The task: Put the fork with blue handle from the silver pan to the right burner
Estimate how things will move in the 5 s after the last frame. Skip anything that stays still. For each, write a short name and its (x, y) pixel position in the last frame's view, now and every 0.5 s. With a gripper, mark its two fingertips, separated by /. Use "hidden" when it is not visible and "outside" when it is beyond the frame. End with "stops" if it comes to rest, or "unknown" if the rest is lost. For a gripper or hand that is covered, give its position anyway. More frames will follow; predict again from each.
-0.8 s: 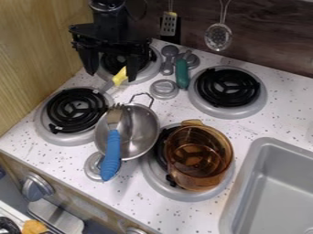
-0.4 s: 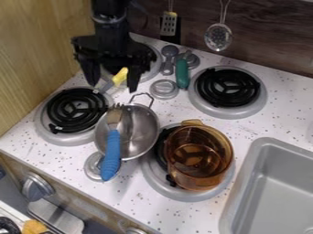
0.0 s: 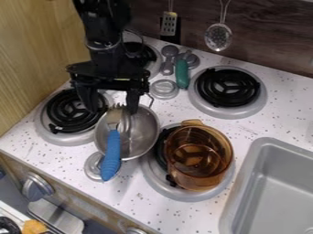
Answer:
fork with blue handle: (112, 143) (112, 143) (112, 143) (114, 143) (116, 144) (115, 144) (107, 132) (103, 113) (130, 89) (165, 83) (184, 85)
silver pan: (127, 132) (127, 132) (127, 132) (128, 132) (130, 133) (133, 135) stops
black robot gripper: (93, 112)/(132, 114) (101, 126)/(141, 125) (104, 134)/(143, 132) (108, 139)/(146, 136) (112, 139)/(137, 137) (114, 138)/(126, 137) (109, 125)/(118, 124) (108, 104)/(117, 105) (135, 80)/(143, 84) (173, 78)/(180, 83) (195, 82)/(202, 88)

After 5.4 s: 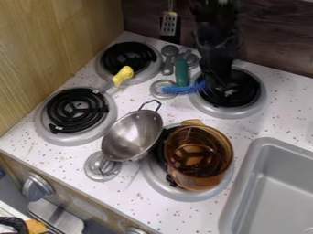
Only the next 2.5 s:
black robot gripper: (210, 86)/(216, 92) (209, 88)/(215, 94) (205, 87)/(216, 99) (198, 85)/(217, 105) (190, 82)/(215, 105) (165, 75)/(196, 94)

